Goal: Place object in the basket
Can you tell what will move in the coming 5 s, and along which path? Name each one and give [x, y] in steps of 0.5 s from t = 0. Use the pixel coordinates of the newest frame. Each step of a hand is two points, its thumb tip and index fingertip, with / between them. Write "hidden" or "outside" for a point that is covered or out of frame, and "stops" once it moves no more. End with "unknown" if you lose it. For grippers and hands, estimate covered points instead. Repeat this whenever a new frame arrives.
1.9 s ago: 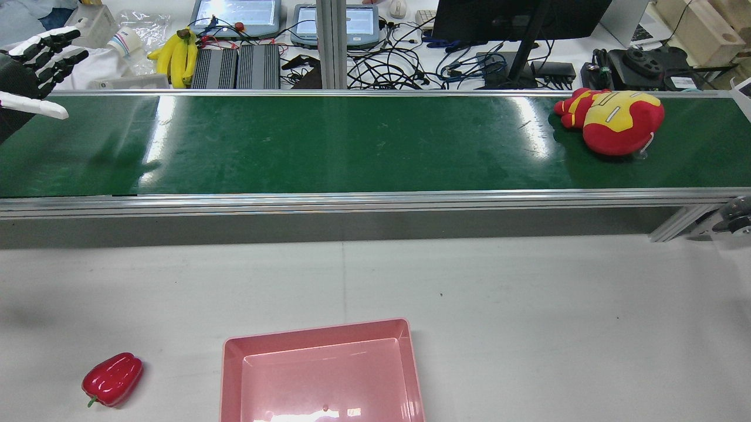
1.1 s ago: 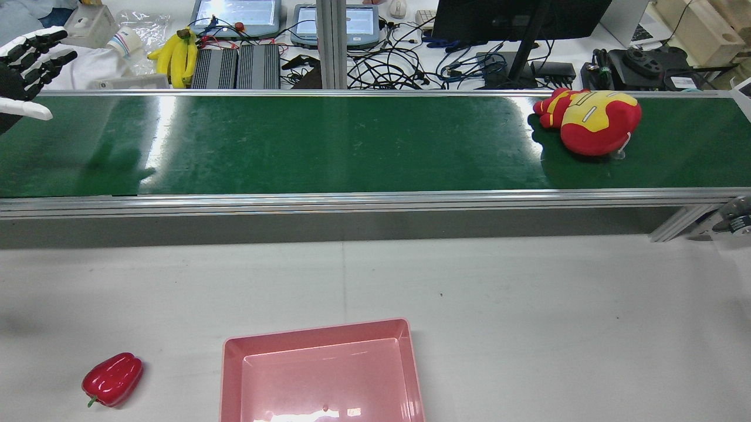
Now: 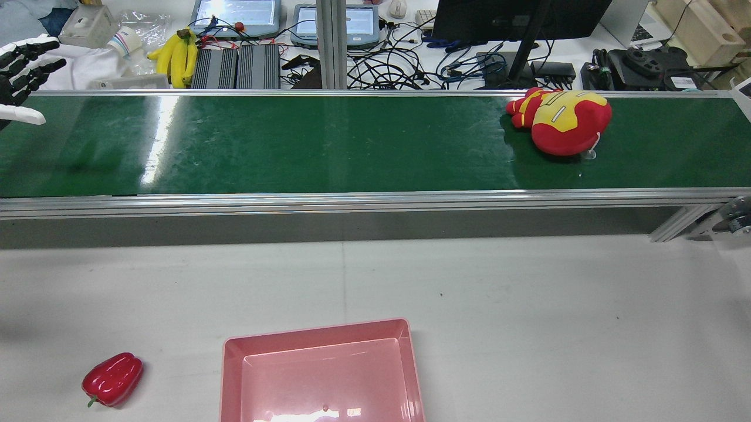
red and yellow Iron Man plush toy: [563, 121] [551, 121] [538, 121] [522, 121] [508, 121] [495, 121] [481, 121] [468, 121] [454, 121] [440, 121] [426, 121]
five-fingered robot hand: [45, 121]/[66, 62] [50, 118]/[69, 59] [50, 117]/[69, 59] [54, 116]/[69, 59] [83, 100]/[96, 48] [88, 99]/[100, 48] stops

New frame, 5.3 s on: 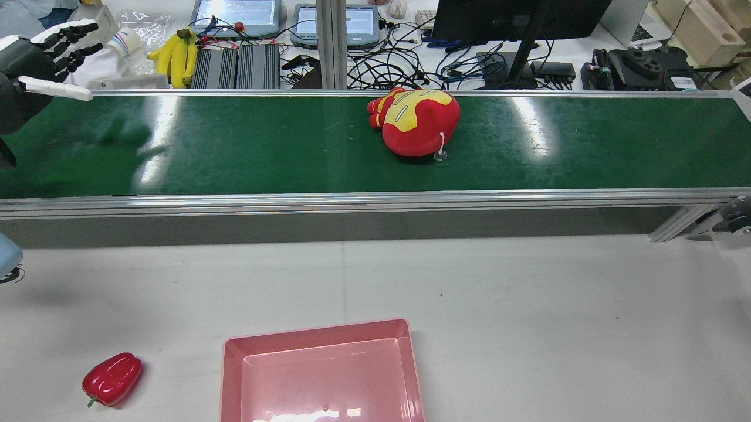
red and yellow Iron Man plush toy: [417, 121] [405, 121] [391, 121] [376, 121] [360, 121] [346, 122] [331, 122] [316, 122] [302, 122] [288, 122] [272, 122]

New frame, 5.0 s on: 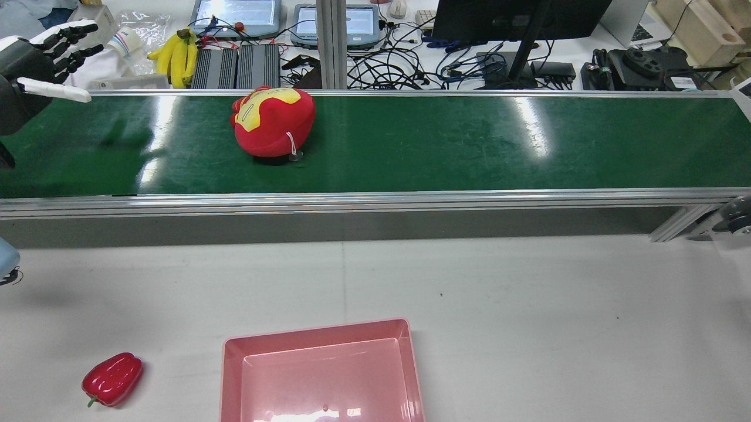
red and yellow Iron Man plush toy: [273, 122] [259, 122] [244, 122] [229, 122] [214, 122] [198, 122] [183, 122] [170, 123] [157, 123] [147, 127] [146, 124]
five-fingered robot hand: [90, 98]/[102, 48] [92, 99]/[104, 48] [94, 101]/[106, 47] [106, 106]/[112, 46] [123, 119]/[126, 49] [137, 126]/[137, 50] [146, 135]/[147, 57] [153, 146]/[157, 68] [160, 155]/[168, 78] [163, 147]/[170, 86] [169, 134]/[178, 83]

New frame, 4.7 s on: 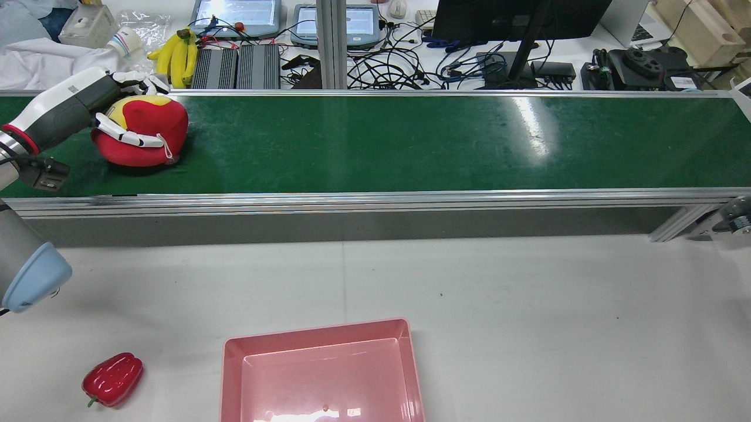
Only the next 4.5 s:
red and yellow Iron Man plush toy: [140, 130] [151, 119] [241, 209] [288, 265] [317, 305] [338, 345] [343, 375] [347, 392] [358, 390] [357, 390]
five-fingered robot hand: [164, 143]/[169, 90] [172, 128]/[185, 78] [258, 219]/[279, 170] [304, 276]/[330, 224] [331, 319]/[362, 261] [349, 359]/[384, 293] [327, 402]/[376, 311] [288, 421]/[358, 327] [276, 412]/[334, 322] [265, 393]/[305, 312]

